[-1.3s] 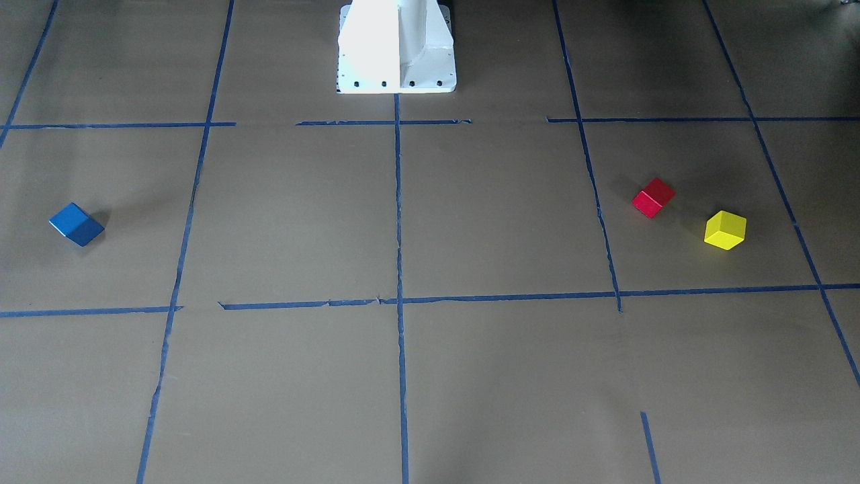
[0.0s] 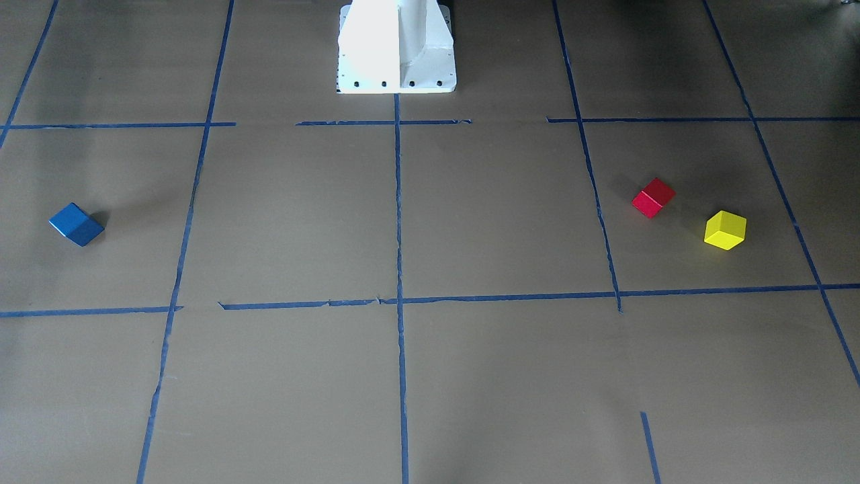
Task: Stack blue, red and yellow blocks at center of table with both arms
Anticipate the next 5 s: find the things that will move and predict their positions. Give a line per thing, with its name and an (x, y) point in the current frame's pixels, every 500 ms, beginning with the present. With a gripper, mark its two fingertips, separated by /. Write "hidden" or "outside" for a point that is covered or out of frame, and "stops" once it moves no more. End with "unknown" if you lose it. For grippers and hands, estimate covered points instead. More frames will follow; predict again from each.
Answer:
blue block: (77, 225) (77, 225) (77, 225) (77, 225) (77, 225) (77, 225) (77, 225) (113, 234) (149, 243) (254, 231) (360, 219)
robot's right gripper: outside (24, 195)/outside (44, 209)/outside (75, 220)/(35, 203) (86, 218)/(47, 201) (94, 221)/(54, 203) (95, 226)/(57, 209) (90, 227)/(67, 216) (155, 245)/(129, 236) (296, 217)/(268, 214) (386, 217)/(360, 215)

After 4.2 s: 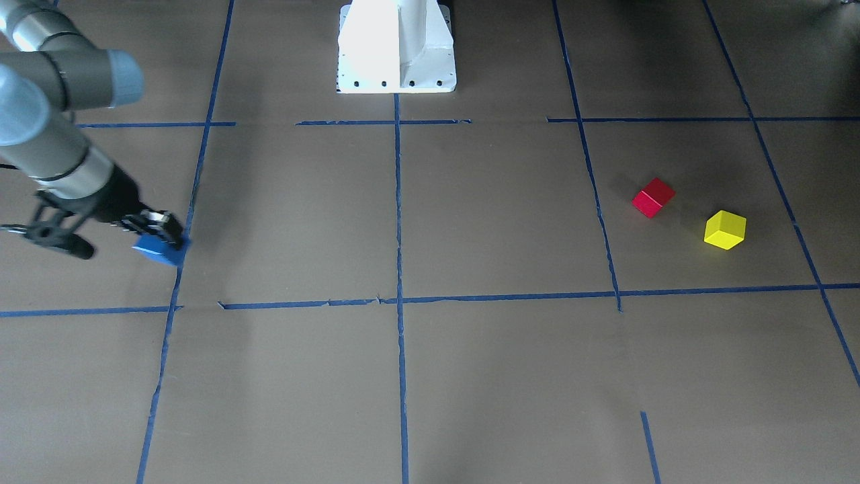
blue block: (161, 246) (300, 224) (374, 222) (401, 227) stops
robot's left gripper: outside outside outside outside outside outside (827, 148)/(781, 138) (732, 158)/(692, 159) (691, 164)/(658, 181) (682, 170)/(655, 194) (669, 178)/(643, 202)
robot's right gripper: (208, 241)/(181, 234) (329, 212)/(302, 210) (403, 221)/(376, 219) (413, 225)/(386, 223) (409, 225)/(382, 224) (417, 220)/(371, 220) (388, 207)/(336, 210) (322, 203)/(269, 208) (304, 207)/(252, 211) (293, 206)/(241, 211) (246, 198)/(192, 202)

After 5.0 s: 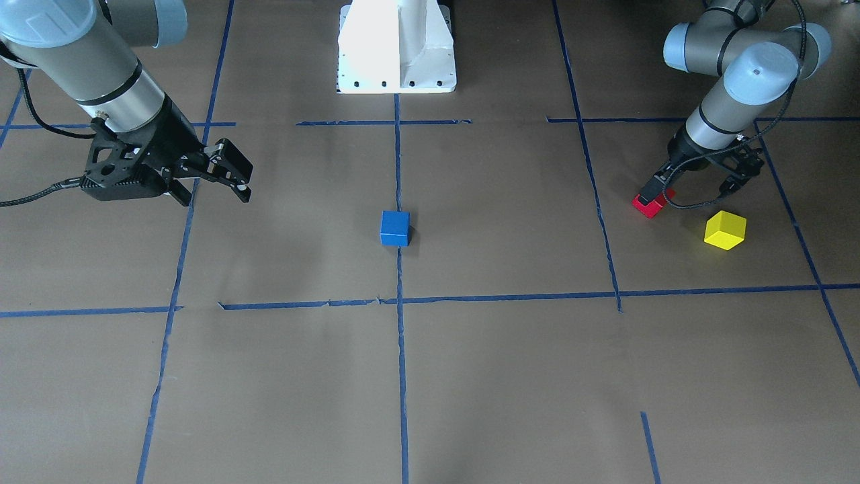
red block: (653, 198) (613, 198) (573, 198) (533, 198) (448, 191) (414, 194) (405, 204) (397, 213) (395, 218) stops
robot's left gripper: (669, 178)/(643, 202) (665, 188)/(640, 211) (645, 199)/(629, 213) (545, 196)/(524, 204) (449, 182)/(421, 184) (422, 202)/(393, 202) (406, 215)/(378, 215) (407, 218)/(378, 217) (409, 221)/(380, 220) (414, 220)/(377, 220) (422, 215)/(372, 213)
robot's right gripper: (246, 198)/(192, 202) (243, 195)/(188, 199) (239, 190)/(184, 194) (173, 189)/(116, 195) (107, 190)/(47, 199) (100, 187)/(40, 196) stops

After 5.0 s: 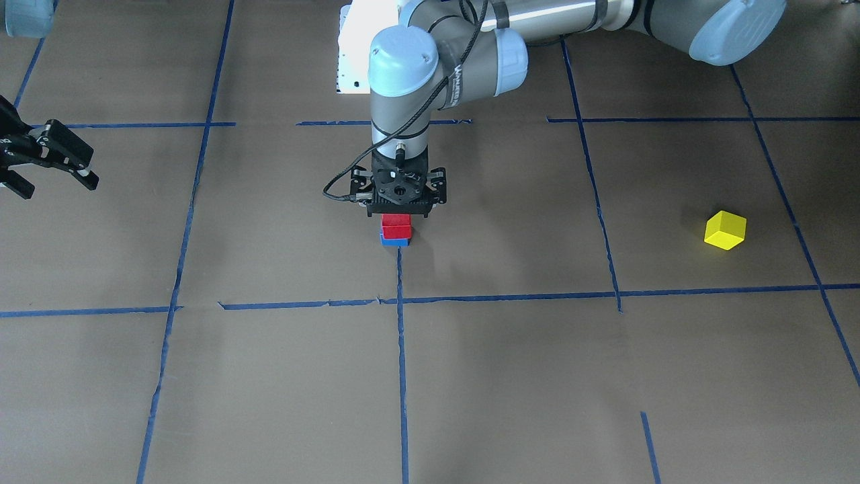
yellow block: (726, 230) (726, 230) (726, 230) (726, 230) (726, 230) (726, 230) (726, 230) (723, 229) (720, 229) (679, 222) (561, 202)
robot's left gripper: (422, 215)/(372, 213) (506, 214)/(453, 207) (660, 229)/(609, 214) (764, 226)/(714, 211) (776, 225)/(728, 215) (769, 232)/(721, 222) (744, 232)/(699, 220) (744, 237)/(700, 224) (731, 239)/(699, 229) (661, 233)/(634, 228) (503, 183)/(473, 180)

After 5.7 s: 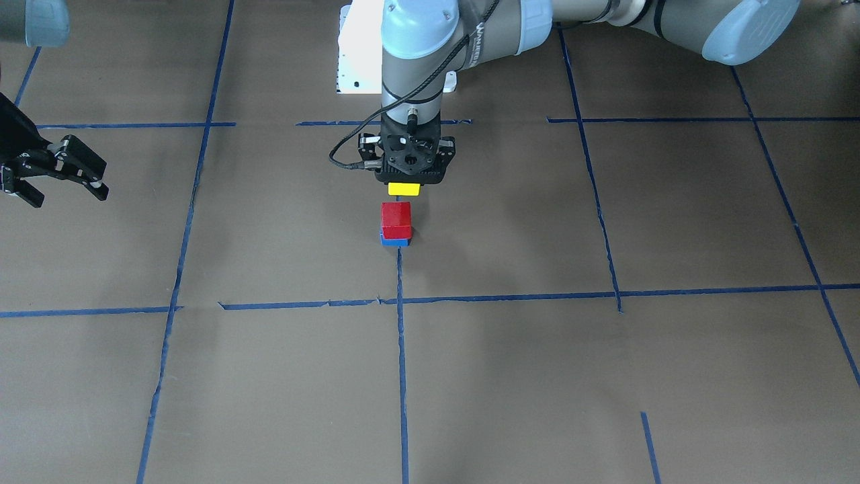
yellow block: (404, 176) (399, 185) (397, 192) (397, 199) (396, 204) stops
robot's left gripper: (419, 181)/(389, 180) (413, 195)/(382, 195) (410, 206)/(380, 205) (411, 208)/(381, 207) (411, 210)/(381, 209) (419, 206)/(368, 205) (433, 195)/(377, 191) (561, 176)/(506, 165) (738, 169)/(682, 152) outside/(814, 145) outside
robot's right gripper: (104, 195)/(44, 202) (104, 195)/(44, 202) (104, 195)/(44, 202) (104, 195)/(44, 202) (104, 196)/(44, 202) (104, 196)/(44, 202) (98, 198)/(38, 204) (40, 202)/outside outside outside outside

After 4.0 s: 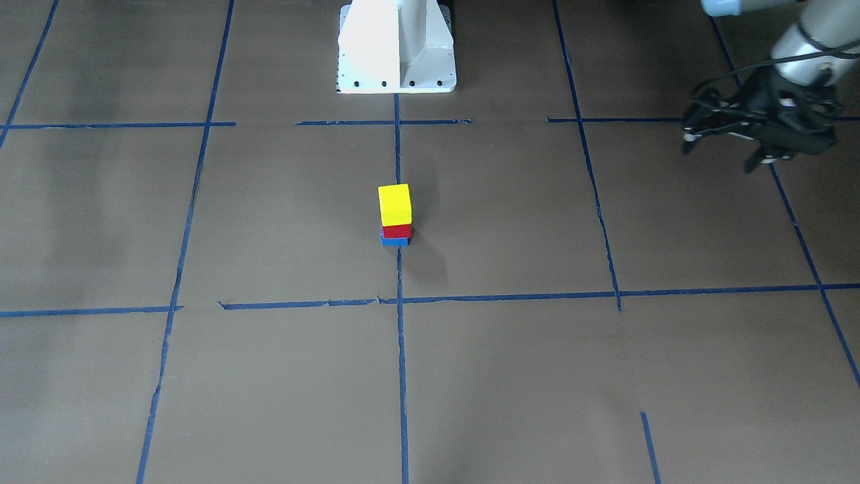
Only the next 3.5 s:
robot's left gripper: (738, 169)/(682, 152) outside/(814, 145) outside outside outside outside outside outside

